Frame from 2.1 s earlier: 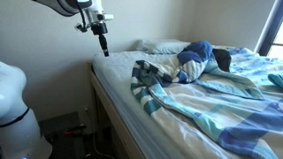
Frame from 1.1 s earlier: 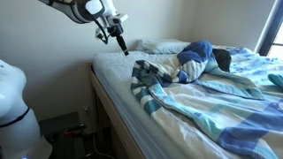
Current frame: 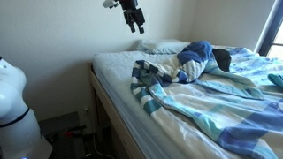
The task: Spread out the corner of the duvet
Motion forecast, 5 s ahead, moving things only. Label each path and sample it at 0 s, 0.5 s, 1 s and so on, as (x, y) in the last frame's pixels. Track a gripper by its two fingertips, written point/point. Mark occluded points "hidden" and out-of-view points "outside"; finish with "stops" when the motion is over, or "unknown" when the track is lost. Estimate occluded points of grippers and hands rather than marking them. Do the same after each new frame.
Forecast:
gripper: (143, 33)/(135, 32) (147, 31)/(139, 30) (150, 30)/(140, 30) (160, 34)/(147, 35) (178, 44)/(162, 46) (191, 58)/(173, 59) (197, 68)/(178, 68) (196, 71)/(185, 71) (193, 67)/(191, 67) (192, 57)/(191, 57) (183, 37)/(182, 37)

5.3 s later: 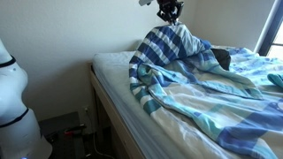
gripper: (176, 27)/(175, 27) (166, 20)/(165, 21) (156, 16)/(155, 17) (156, 18)/(155, 18) (153, 20)/(152, 20) (144, 22)/(143, 22) (131, 25)/(130, 25) (122, 32)/(121, 33) (121, 34)/(120, 35) (117, 41)/(116, 41) (113, 51)/(112, 50)

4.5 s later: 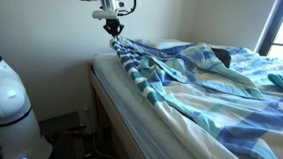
gripper: (117, 40)/(116, 40) (113, 50)/(112, 50) (112, 54)/(110, 54) (111, 58)/(110, 58) (107, 55)/(99, 52) (106, 45)/(94, 41) (111, 37)/(98, 34) (118, 32)/(106, 31) (124, 28)/(112, 28) (128, 28)/(118, 29) (124, 35)/(116, 36)

